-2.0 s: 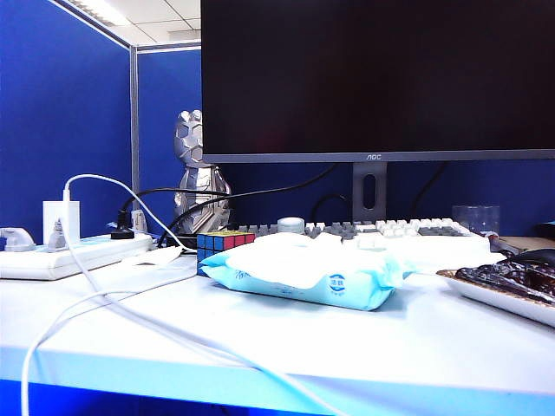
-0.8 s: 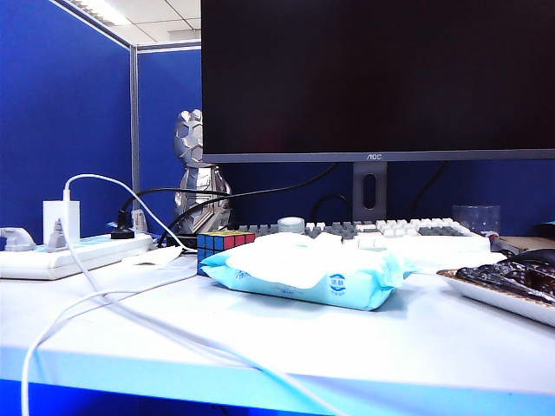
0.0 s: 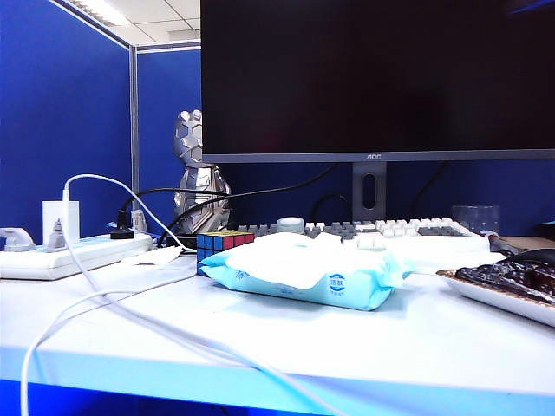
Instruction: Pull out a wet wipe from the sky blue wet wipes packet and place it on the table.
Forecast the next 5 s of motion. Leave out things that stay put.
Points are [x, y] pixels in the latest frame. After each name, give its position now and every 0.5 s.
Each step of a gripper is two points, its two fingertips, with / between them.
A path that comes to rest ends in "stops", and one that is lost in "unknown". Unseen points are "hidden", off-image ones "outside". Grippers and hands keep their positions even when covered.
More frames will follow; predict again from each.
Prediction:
white wet wipe: [319, 248] [319, 248] [319, 248] [319, 248] [319, 248] [319, 248] [316, 246] [309, 222] [337, 193] [369, 170] [413, 165]
robot's right gripper: outside/[529, 0] [376, 156]/[378, 157] [328, 202]/[353, 213] [308, 199]/[335, 213] [312, 234]/[340, 245] [303, 244]/[327, 253] [317, 249]/[319, 250] [298, 180]/[300, 181] [326, 100]/[328, 101] [377, 75]/[379, 75] [420, 58]/[423, 59]

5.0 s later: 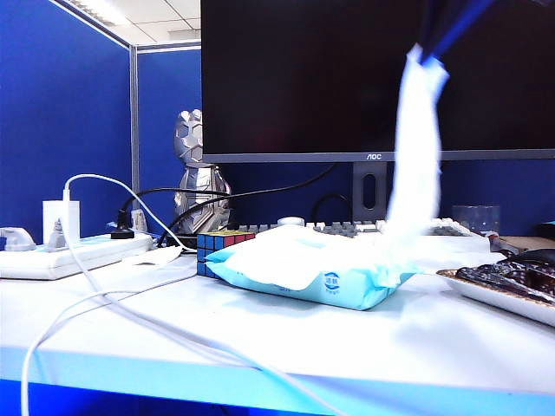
white wet wipe: [415, 165] [461, 210] [476, 253] [475, 298] [442, 326] stops
robot's right gripper: [423, 60]/[425, 61] [462, 95]/[464, 96] [455, 157]/[457, 158] [439, 229]/[442, 230] [398, 216]/[432, 234] [384, 169]/[385, 170] outside outside outside outside outside

